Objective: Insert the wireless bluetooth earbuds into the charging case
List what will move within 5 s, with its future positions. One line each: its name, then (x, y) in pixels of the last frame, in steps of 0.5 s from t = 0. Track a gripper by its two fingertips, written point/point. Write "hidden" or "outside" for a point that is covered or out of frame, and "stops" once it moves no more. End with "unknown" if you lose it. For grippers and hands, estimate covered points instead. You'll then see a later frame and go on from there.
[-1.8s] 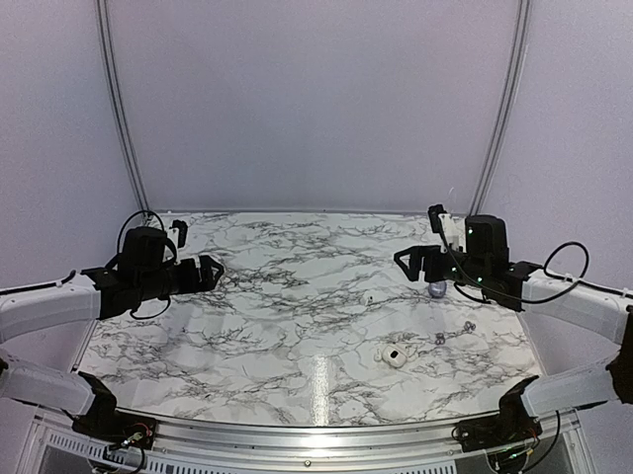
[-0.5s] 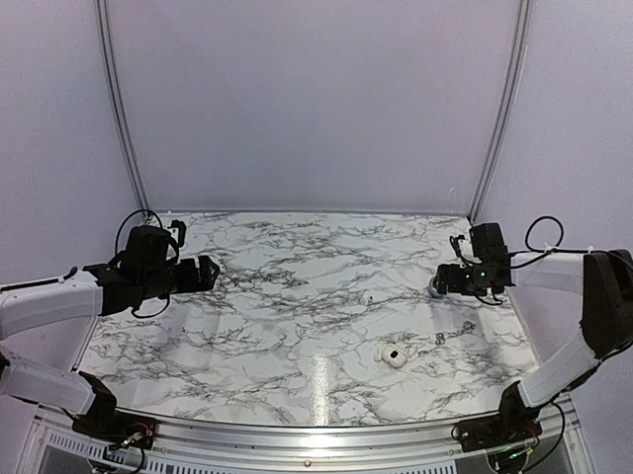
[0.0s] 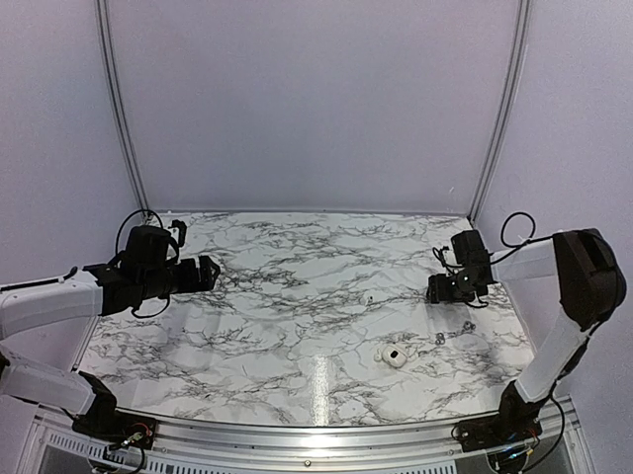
purple charging case: (437, 288) hidden hidden hidden (337, 275) (294, 290) (284, 305) (281, 312) (280, 304) (275, 291) (250, 266)
robot's left gripper: (183, 274)/(217, 271) (181, 268)/(214, 265) (185, 269)/(217, 267) (188, 270)/(220, 268) (212, 277)/(234, 275) (235, 288)/(247, 285) (261, 303)/(268, 303) (276, 309)/(280, 310) (276, 307)/(280, 307) (267, 290)/(270, 292) (234, 257)/(235, 265)
robot's right gripper: (428, 295)/(450, 295) (426, 289)/(442, 287) (425, 288)/(441, 286) (418, 275)/(434, 272) (339, 285)/(350, 268) (295, 304)/(301, 280) (284, 319)/(286, 294) (282, 326)/(283, 299) (283, 325)/(284, 296) (290, 300)/(302, 253) (285, 298)/(290, 268)

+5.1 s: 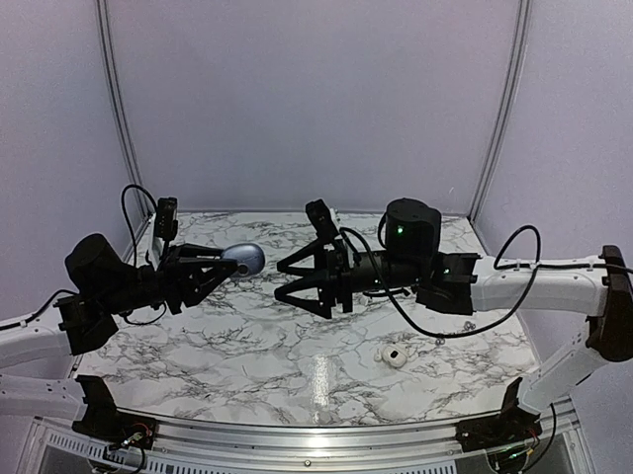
purple charging case: (243, 260) (250, 263) (250, 264) (249, 271) (259, 284) (262, 286) (264, 282) (263, 265) (261, 249) stops
robot's left gripper: (234, 257)/(235, 265) (241, 260)/(242, 270) (241, 260)/(242, 270) (239, 258)/(241, 274) (241, 267)/(246, 289) (244, 259)/(253, 273) (222, 241)/(234, 253) (229, 261)/(231, 283) (248, 264)/(249, 284) (253, 263)/(255, 279) (252, 257)/(254, 270)
robot's right gripper: (277, 294)/(279, 267) (262, 279)/(262, 260) (253, 281)/(252, 269) (252, 282)/(251, 273) (263, 296)/(262, 285) (267, 302)/(267, 291) (275, 294)/(275, 284) (274, 272)/(272, 262) (268, 265)/(266, 255) (265, 267)/(263, 257) (262, 268)/(260, 258)

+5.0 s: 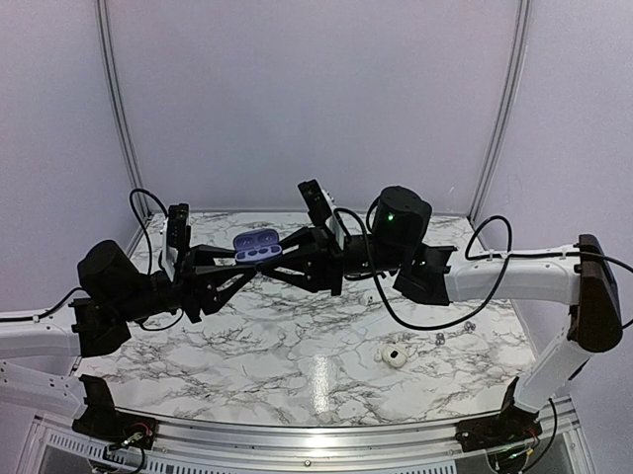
purple charging case: (257, 249) (257, 247) (250, 253) (254, 268) (258, 281) (257, 282) stops
small metallic purple earbud: (440, 339) (440, 339) (440, 339) (440, 339) (440, 339) (440, 339) (439, 339) (438, 339) hidden (432, 331) (430, 331)
robot's left gripper: (252, 257)/(254, 270) (251, 256)/(253, 267) (245, 261)/(246, 272) (245, 282)/(248, 293) (251, 287)/(255, 298) stops
robot's right gripper: (262, 268)/(260, 258) (262, 266)/(260, 256) (271, 278)/(265, 252) (351, 251)/(367, 243) (417, 322)/(436, 324) (434, 328)/(449, 333) (443, 338)/(453, 341) (440, 339)/(450, 341) (437, 333)/(442, 335) (440, 329)/(440, 329) (432, 325)/(438, 326)

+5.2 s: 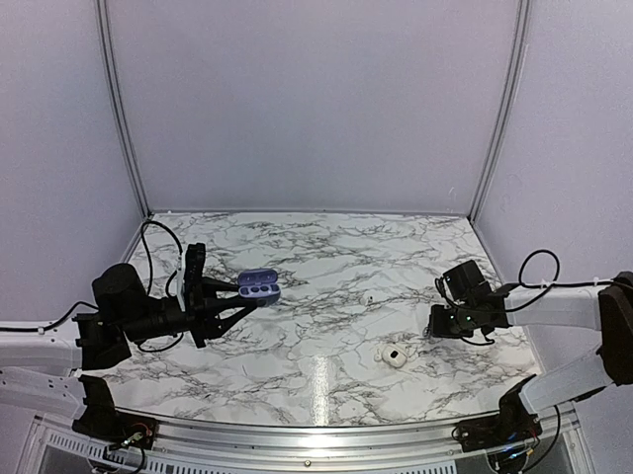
purple charging case: (259, 287) (259, 287) (258, 286) (257, 284) (257, 284) (257, 290) (257, 300) (256, 313) (256, 325) (256, 329) (257, 330)
small metallic purple earbud: (428, 331) (424, 332) (401, 326) (355, 323) (339, 342) (339, 344) (339, 344) (339, 344) (338, 344) (338, 347) (338, 353)
robot's left gripper: (251, 292)/(254, 304) (251, 292)/(254, 304) (250, 290)/(254, 301) (249, 289)/(253, 300) (249, 289)/(253, 299) (249, 290)/(253, 300) (249, 292)/(252, 302) (248, 318)/(250, 330) (249, 326)/(250, 339) (249, 332)/(250, 346) (250, 333)/(250, 346)
robot's right gripper: (430, 326)/(437, 327) (425, 331)/(429, 331) (410, 318)/(413, 318) (349, 333)/(353, 332) (339, 335)/(347, 333) (345, 323)/(352, 321) (349, 337)/(353, 336) (346, 343)/(350, 342) (341, 325)/(346, 324) (333, 342)/(338, 341) (348, 359)/(352, 357)

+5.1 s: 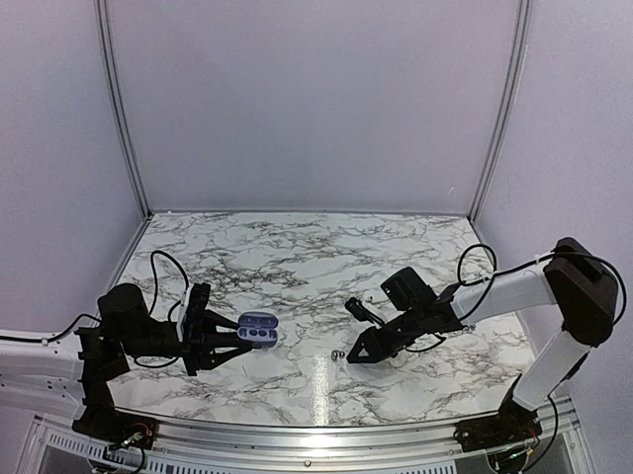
purple charging case: (257, 330) (259, 342) (260, 349) (260, 350) (260, 348) stops
small metallic purple earbud: (338, 355) (338, 355) (338, 355) (335, 356) (331, 359) (328, 362) (327, 364) (326, 364) (325, 366) (323, 371) (322, 372)
robot's left gripper: (250, 333)/(250, 346) (252, 346)/(251, 361) stops
robot's right gripper: (348, 360)/(352, 358) (339, 331)/(345, 327) (339, 339)/(345, 333) (338, 353)/(343, 345) (332, 361)/(336, 354) (333, 363)/(335, 360) (340, 369)/(341, 367) (328, 358)/(333, 351) (328, 364)/(332, 355) (325, 370)/(329, 362) (338, 379)/(343, 369)

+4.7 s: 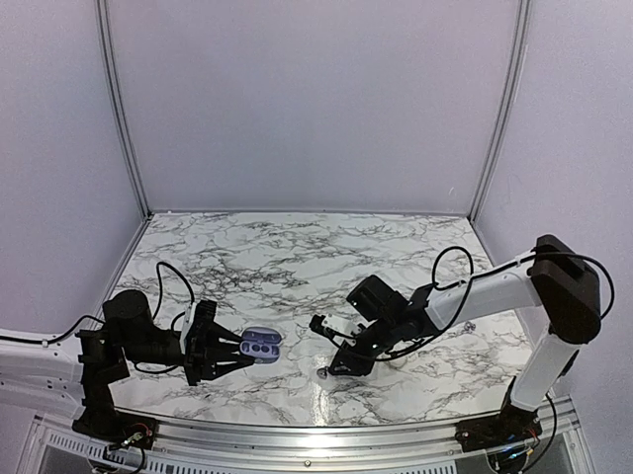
small metallic purple earbud: (322, 372) (322, 372) (321, 370) (318, 367) (319, 361) (318, 357) (315, 357) (308, 357) (308, 358) (323, 346) (335, 307)
robot's right gripper: (331, 373)/(335, 365) (336, 380)/(342, 366) (328, 377)/(336, 358) (312, 365)/(320, 349) (314, 352)/(323, 339) (323, 352)/(330, 342) (321, 358)/(326, 350) (311, 360)/(315, 354) (310, 356)/(310, 356) (327, 340)/(327, 340) (338, 300)/(338, 300)

